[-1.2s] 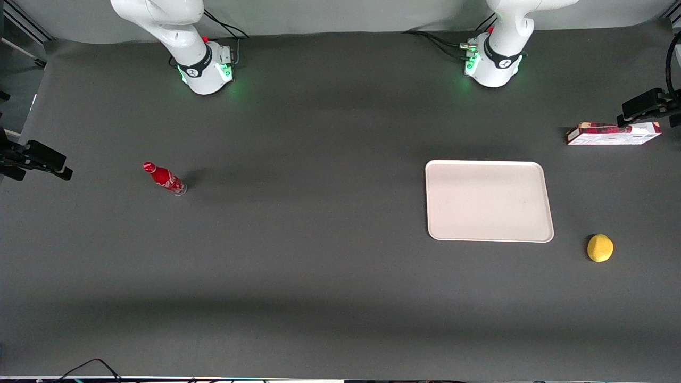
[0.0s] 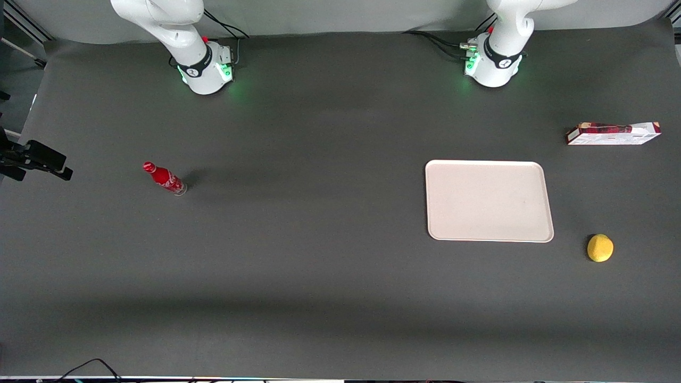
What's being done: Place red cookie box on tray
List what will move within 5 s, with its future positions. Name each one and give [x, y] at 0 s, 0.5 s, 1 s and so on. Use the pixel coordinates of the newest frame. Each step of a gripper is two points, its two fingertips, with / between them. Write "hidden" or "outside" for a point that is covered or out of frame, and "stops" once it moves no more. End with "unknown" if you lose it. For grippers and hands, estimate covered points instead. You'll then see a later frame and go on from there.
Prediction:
red and white cookie box: [614, 133] [614, 133] [614, 133] [614, 133] [614, 132] [623, 134] [623, 148] [604, 167] [564, 188] [552, 196] [544, 198]
right gripper: outside [642, 129]/[653, 134] [628, 134]/[639, 139] [610, 141]/[620, 145] [609, 138]/[619, 142] [617, 138]/[630, 143] [614, 149]/[625, 156] [591, 166]/[596, 174] [552, 184]/[552, 191] [541, 191]/[541, 198] [537, 194]/[538, 202]

